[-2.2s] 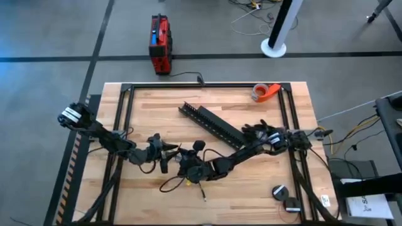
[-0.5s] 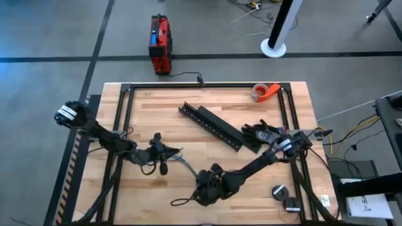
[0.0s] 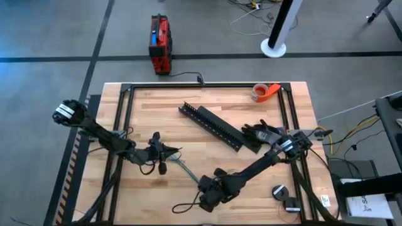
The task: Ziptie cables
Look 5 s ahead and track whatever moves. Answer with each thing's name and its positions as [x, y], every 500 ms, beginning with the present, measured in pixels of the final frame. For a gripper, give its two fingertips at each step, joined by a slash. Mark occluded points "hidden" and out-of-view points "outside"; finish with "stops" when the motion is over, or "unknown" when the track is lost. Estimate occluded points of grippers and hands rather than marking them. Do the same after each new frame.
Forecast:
right gripper: [198, 183]/[201, 181] [201, 191]/[204, 189] [192, 180]/[197, 178] [182, 168]/[185, 168] [174, 160]/[177, 162] stops

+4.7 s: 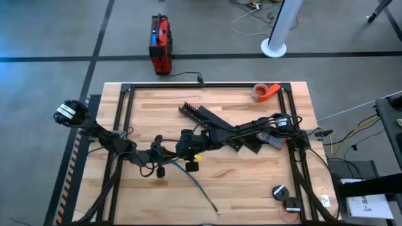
black zip tie: [178, 159] [178, 159] [179, 158] [181, 157] [181, 157] [180, 156] [180, 156] [180, 156] [181, 157] [183, 157] [183, 151]
right gripper: [171, 159]/[174, 161] [173, 159]/[176, 160] [180, 156]/[182, 157] [187, 153]/[188, 154] [182, 154]/[184, 155] [176, 156]/[178, 158] [174, 156]/[176, 158] [175, 156]/[177, 158] [182, 155]/[184, 156] [190, 152]/[192, 153] [185, 153]/[187, 155]

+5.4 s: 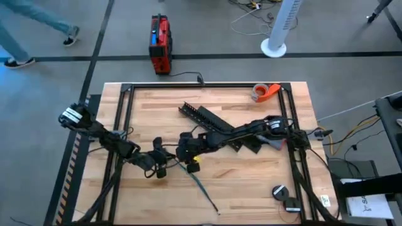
blue-green cable bundle: [193, 177] [193, 176] [193, 176] [191, 176] [190, 168] [190, 167] [190, 166] [190, 166] [185, 156] [180, 122] [175, 87]
black zip tie: [185, 139] [183, 138] [183, 138] [185, 151] [185, 136] [187, 134] [187, 134] [188, 135] [179, 126] [174, 103] [168, 80]
left gripper: [177, 155]/[176, 157] [177, 154]/[176, 156] [177, 154]/[176, 156] [175, 154]/[175, 156] [171, 137]/[173, 142] [171, 107]/[175, 115] [165, 97]/[168, 103] [154, 90]/[157, 94] [154, 92]/[157, 95] stops
right gripper: [177, 157]/[179, 159] [174, 156]/[177, 158] [175, 156]/[177, 158] [185, 154]/[187, 157] [192, 173]/[197, 171] [199, 190]/[202, 188] [199, 190]/[202, 188] [203, 189]/[205, 187] [198, 168]/[200, 167] [195, 133]/[197, 132] [192, 99]/[194, 97]

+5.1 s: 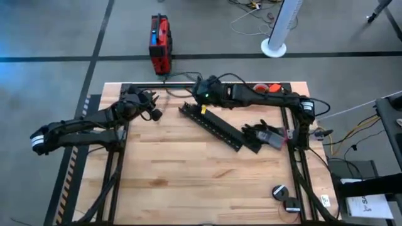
blue-green cable bundle: [174, 80] [173, 96] [177, 103] [183, 108] [197, 118] [211, 128] [212, 129] [212, 128] [211, 129] [205, 132] [202, 132]
black zip tie: [167, 75] [176, 93] [179, 94] [179, 90] [190, 95] [200, 100] [200, 100] [193, 99] [186, 100] [177, 107] [168, 109]
black slotted cable duct: [211, 127] [211, 127] [211, 127] [211, 127] [217, 133] [223, 138] [224, 139] [223, 137] [221, 136] [215, 136] [213, 134]
flat black duct cover: [229, 129] [229, 129] [229, 129] [229, 129] [229, 129] [229, 129] [229, 129] [228, 128] [228, 127] [226, 123] [225, 122]
left gripper: [156, 92]/[159, 95] [157, 91]/[160, 94] [158, 93]/[161, 95] [159, 94]/[162, 97] [165, 99]/[167, 102] [173, 104]/[175, 108] [189, 114]/[189, 120] [193, 116]/[192, 122] [194, 118]/[192, 125] [186, 123]/[184, 128] [183, 124]/[181, 129]
right gripper: [191, 92]/[193, 90] [189, 95]/[191, 93] [192, 103]/[194, 101] [196, 111]/[198, 109] [210, 125]/[212, 123] [222, 137]/[224, 135] stops

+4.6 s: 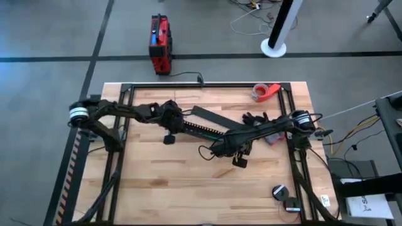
black zip tie: [175, 109] [167, 110] [161, 108] [159, 106] [153, 105] [150, 105] [153, 107] [155, 109] [160, 107] [166, 103] [173, 99]
black slotted cable duct: [214, 136] [213, 134] [212, 133] [211, 133] [208, 130] [206, 131] [205, 134] [205, 135] [206, 136] [207, 137] [208, 139]
flat black duct cover: [225, 122] [225, 122] [225, 121] [225, 121] [225, 120] [225, 119] [226, 119] [226, 119] [225, 121] [225, 128] [225, 134]
black and grey work gloves: [264, 128] [264, 127] [264, 127] [264, 127] [264, 125] [264, 125] [266, 122] stops
left gripper: [185, 124]/[183, 129] [182, 124]/[181, 129] [181, 124]/[180, 129] [181, 125]/[179, 130] [177, 124]/[176, 129] [174, 124]/[173, 129] [174, 127]/[172, 131] [175, 128]/[173, 132] [179, 128]/[177, 135] [187, 131]/[185, 140] [196, 133]/[192, 145]
right gripper: [222, 138]/[224, 136] [220, 136]/[222, 134] [217, 134]/[219, 132] [221, 133]/[223, 129] [228, 134]/[230, 128] [237, 133]/[237, 126] [239, 124]/[240, 118] [232, 121]/[233, 114] [225, 125]/[227, 117] [225, 129]/[228, 122] [224, 133]/[228, 128]

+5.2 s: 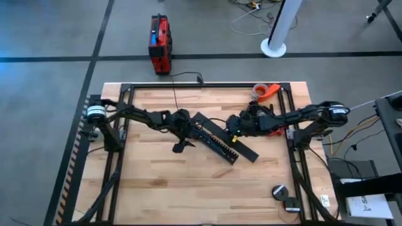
blue-green cable bundle: [207, 138] [204, 137] [205, 137] [200, 143] [198, 162] [197, 166] stops
black zip tie: [175, 98] [168, 103] [168, 103] [159, 109] [152, 124] [151, 127] stops
black slotted cable duct: [208, 140] [206, 139] [207, 139] [202, 144] [200, 163] [200, 167] stops
left gripper: [199, 134]/[195, 147] [202, 136]/[199, 148] [203, 133]/[200, 144] [195, 137]/[193, 143] [192, 156]/[190, 161] [191, 157]/[187, 164] [190, 153]/[183, 163] [189, 150]/[179, 161] stops
right gripper: [224, 135]/[228, 130] [224, 135]/[228, 130] [224, 135]/[228, 130] [222, 136]/[227, 130] [211, 132]/[216, 125] [203, 132]/[208, 124] [196, 133]/[201, 124] [189, 133]/[193, 124] [191, 135]/[195, 125] [193, 135]/[198, 126] [194, 136]/[199, 126]

